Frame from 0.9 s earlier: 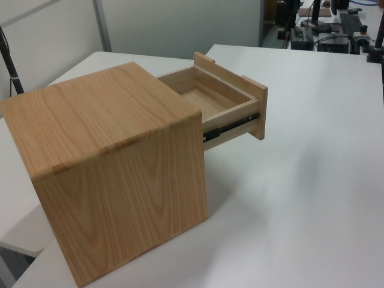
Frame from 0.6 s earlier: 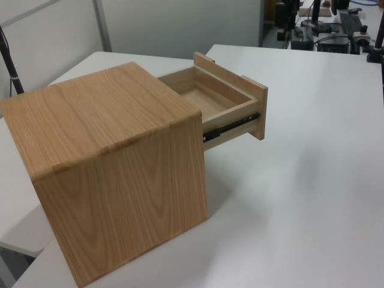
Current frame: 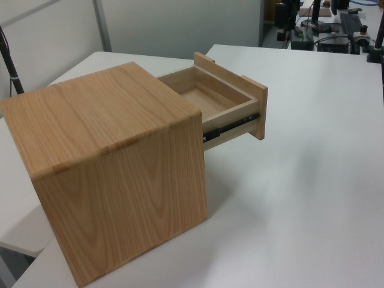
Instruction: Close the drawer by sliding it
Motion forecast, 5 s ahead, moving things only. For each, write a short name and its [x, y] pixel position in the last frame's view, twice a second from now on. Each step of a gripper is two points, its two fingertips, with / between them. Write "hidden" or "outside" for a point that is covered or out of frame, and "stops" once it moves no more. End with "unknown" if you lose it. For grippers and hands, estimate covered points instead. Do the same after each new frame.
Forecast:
wooden drawer: [209, 102] [209, 102] [209, 102] [209, 102] [205, 103] [187, 109] [164, 118] hidden hidden hidden hidden
gripper: [291, 30]/[282, 40] [287, 40]/[283, 44] [275, 51]/[275, 51] [264, 70]/[264, 71] [249, 89]/[249, 89] [225, 102]/[225, 102] [194, 110]/[194, 110] [178, 111]/[178, 111] [175, 112]/[175, 112] [196, 113]/[196, 113] [248, 79]/[248, 79]

